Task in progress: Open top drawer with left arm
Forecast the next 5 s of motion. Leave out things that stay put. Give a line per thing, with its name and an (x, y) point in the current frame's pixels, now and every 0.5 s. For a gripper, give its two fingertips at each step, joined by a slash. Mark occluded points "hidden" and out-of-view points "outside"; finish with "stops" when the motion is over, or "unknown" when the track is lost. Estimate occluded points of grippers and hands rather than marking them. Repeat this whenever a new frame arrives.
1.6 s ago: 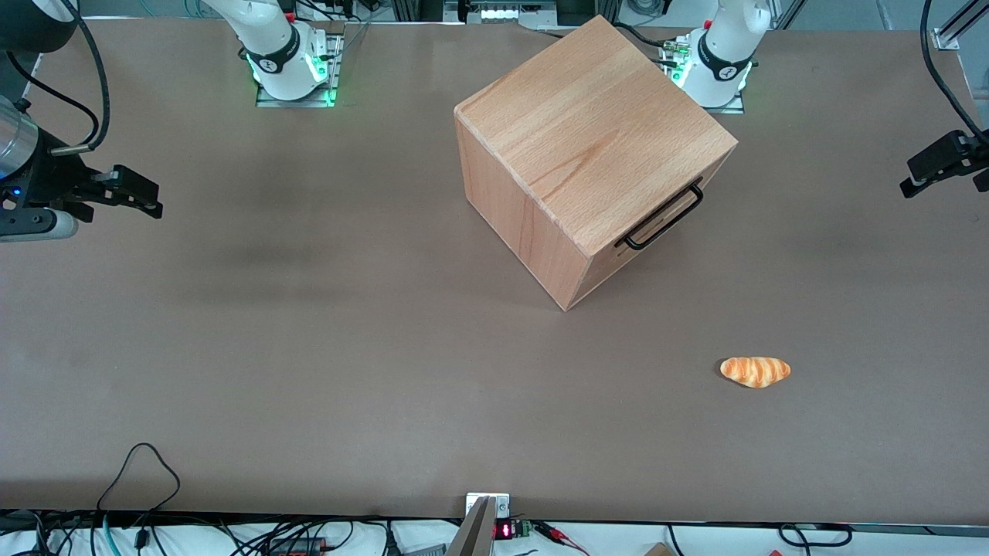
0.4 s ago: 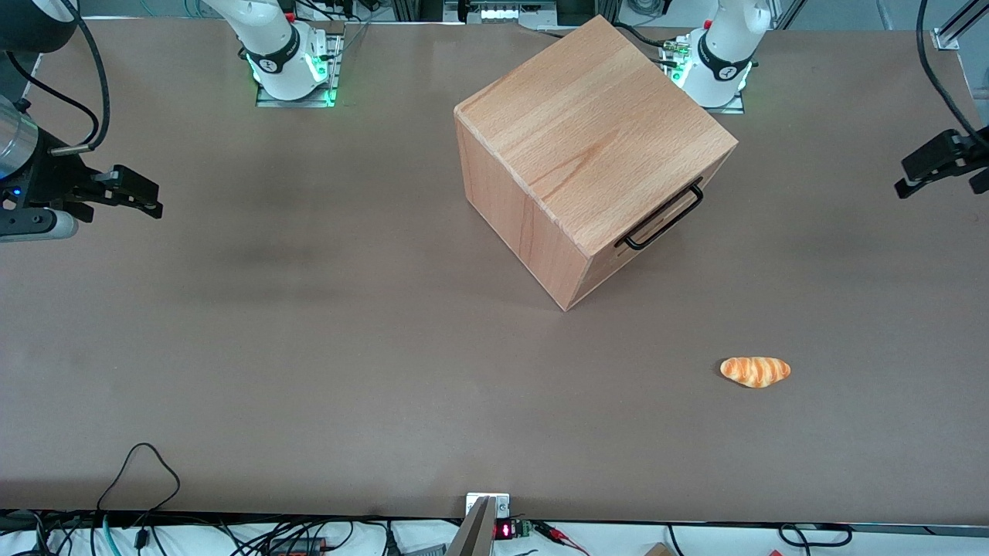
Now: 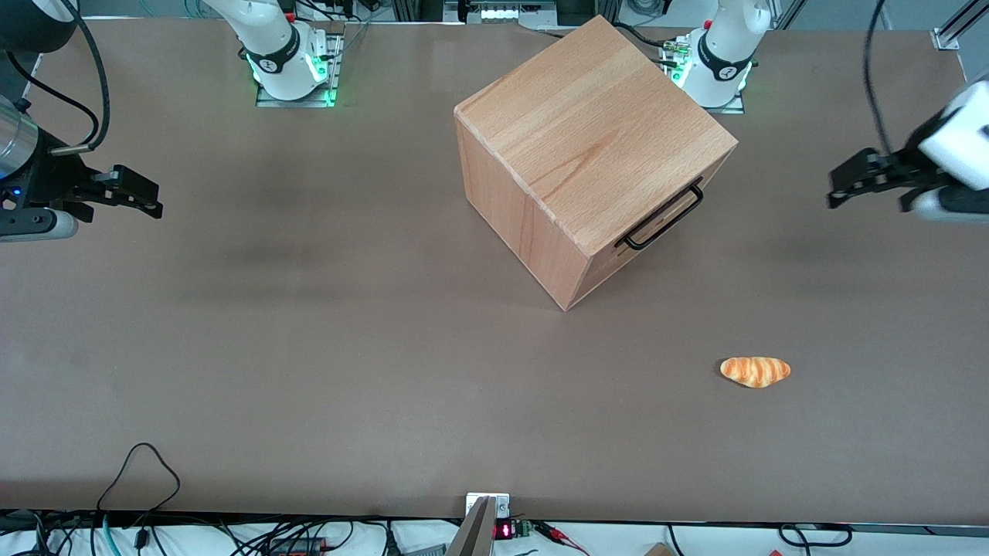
wooden top drawer with black handle: (592, 159) (592, 159) (592, 159) (592, 159) (592, 159) (592, 159) (592, 159) (593, 160) (593, 161) (604, 172) (615, 184)
gripper: (835, 202)/(902, 205) (779, 202)/(841, 219) (731, 207)/(783, 235) (697, 212)/(739, 247) (680, 223)/(715, 260) (668, 222)/(699, 261) (666, 224)/(694, 264) (664, 226)/(690, 266) (664, 227)/(689, 267) (677, 238)/(705, 277) (687, 248)/(716, 286)

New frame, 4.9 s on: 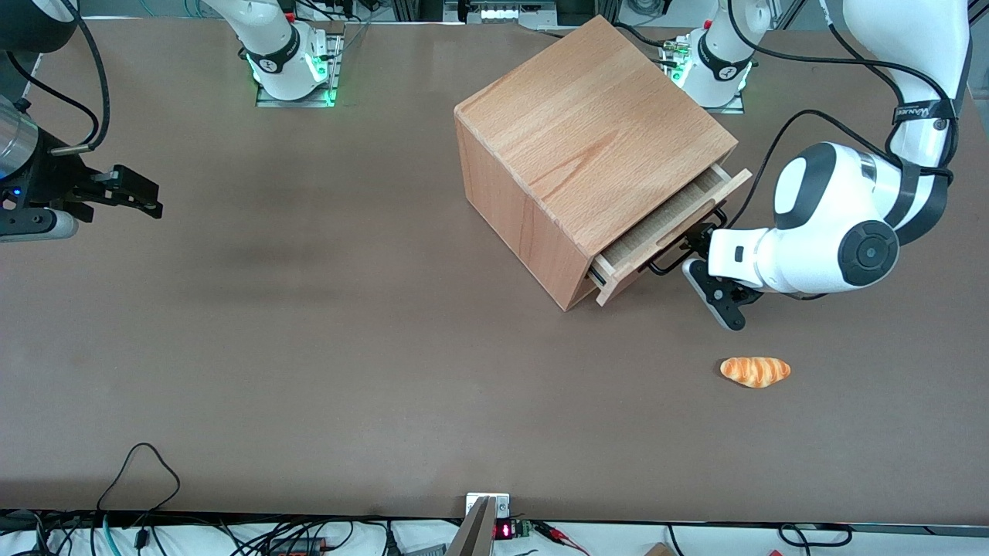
wooden top drawer with black handle: (613, 182) (624, 193) (635, 204) (645, 214) (653, 223) (662, 232) (667, 238) stops
gripper: (686, 246)/(714, 284) (698, 255)/(727, 292) (707, 267)/(737, 304) (716, 272)/(745, 311) (727, 281)/(757, 320) (738, 292)/(769, 331) (741, 300)/(773, 339) (742, 301)/(774, 340) (745, 298)/(777, 337) stops

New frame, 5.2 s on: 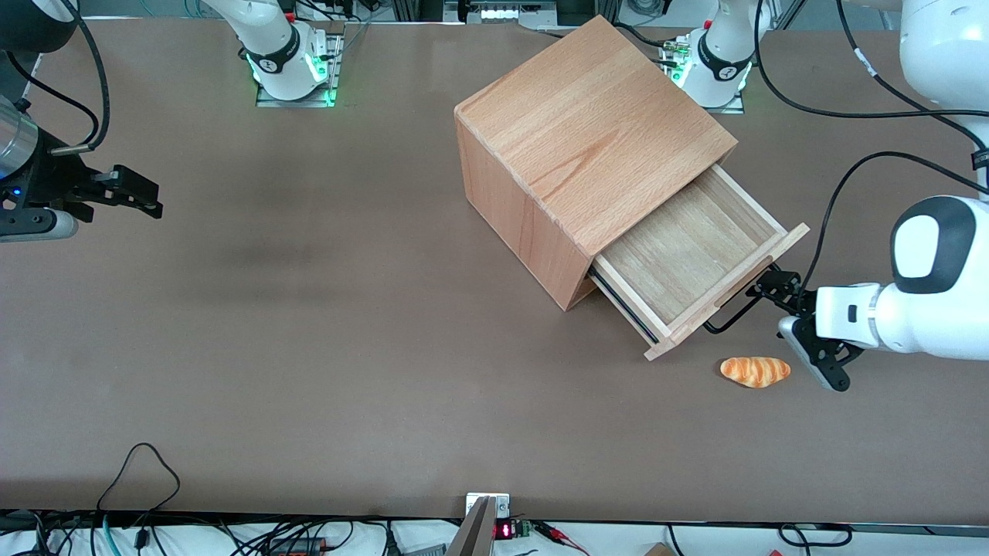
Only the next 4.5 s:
gripper: (752, 292)/(781, 330) (772, 287)/(803, 325) (820, 285)/(864, 311) (873, 274)/(930, 292) (893, 265)/(956, 278) (887, 252)/(955, 263) (886, 222)/(958, 232) (878, 207)/(949, 215) (875, 199)/(945, 206) (874, 192)/(943, 199)

